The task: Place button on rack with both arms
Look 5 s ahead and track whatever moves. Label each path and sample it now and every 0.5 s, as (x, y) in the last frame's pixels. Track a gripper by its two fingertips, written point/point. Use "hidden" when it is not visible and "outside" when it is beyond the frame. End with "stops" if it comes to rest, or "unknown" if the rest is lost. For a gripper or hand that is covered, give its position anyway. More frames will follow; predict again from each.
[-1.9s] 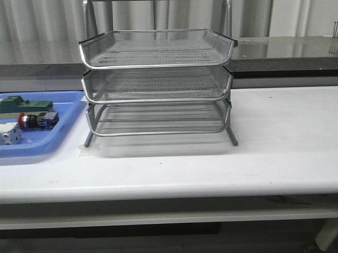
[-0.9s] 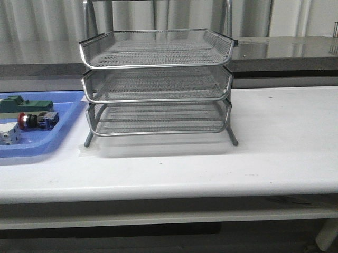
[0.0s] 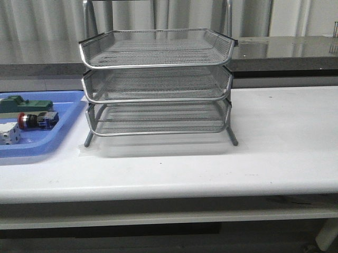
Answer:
silver mesh tray: (157, 85) (157, 85) (157, 85) (157, 85) (157, 85) (157, 84) (156, 85) (155, 89) (154, 97) (153, 103) (153, 104)
robot's right gripper: outside (337, 50)/outside (266, 51)/(282, 72) (221, 89)/(233, 108) (207, 94)/(218, 111) (201, 88)/(210, 104) (201, 93)/(206, 101) (202, 107)/(206, 116) (210, 119)/(216, 129) (213, 130)/(219, 141) (208, 129)/(221, 149)

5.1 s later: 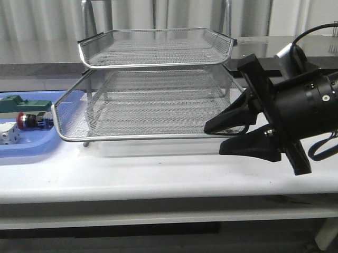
robot's right gripper: (208, 129)/(220, 149) (221, 99)/(235, 121) (248, 87)/(267, 107) (337, 92)/outside outside outside outside outside stops

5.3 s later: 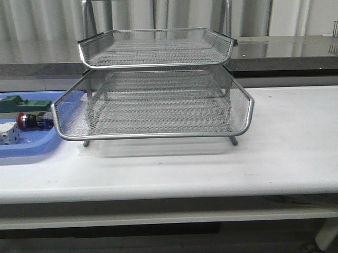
red push button switch: (38, 121) (38, 121) (38, 121) (38, 121) (38, 121) (38, 121) (38, 121) hidden hidden hidden (158, 59)
robot's left gripper: outside outside outside/(8, 73) (23, 87)/(34, 101) (32, 110)/(40, 124) (36, 124)/(44, 138) (39, 132)/(44, 141) (33, 104)/(37, 109) (19, 7)/(25, 11) outside (170, 51)/(175, 57)

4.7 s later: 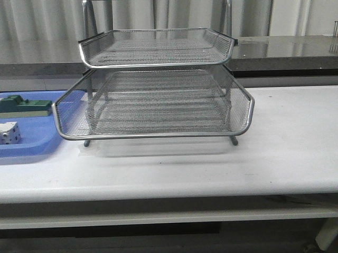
red push button switch: hidden (158, 59) (154, 100) (153, 103) stops
robot's left gripper: outside (166, 73)/(170, 80) (161, 111)/(164, 119) (159, 109)/(165, 122) (156, 89)/(166, 102) outside/(126, 8) outside outside outside outside outside

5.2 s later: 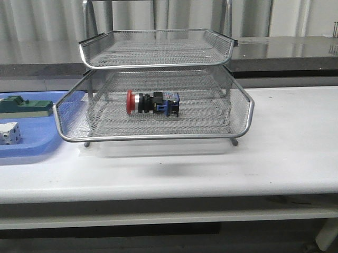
red push button switch: (153, 103) (153, 103) (153, 103) (153, 103) (155, 100) (155, 92) (156, 83) stops
silver mesh tray: (153, 105) (153, 105) (153, 105) (153, 105) (155, 101) (156, 94) (156, 87) stops
robot's right gripper: outside outside (308, 85)/(308, 85) (227, 156)/(227, 156) (194, 165)/(194, 165) (171, 141)/(171, 141) (163, 121)/(163, 121) (166, 117)/(166, 117) (165, 112)/(165, 112) (243, 82)/(243, 82) outside

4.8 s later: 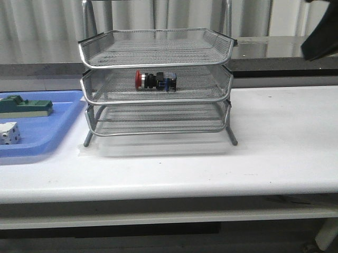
robot's right gripper: (309, 51)/(309, 51) outside outside outside outside outside outside stops

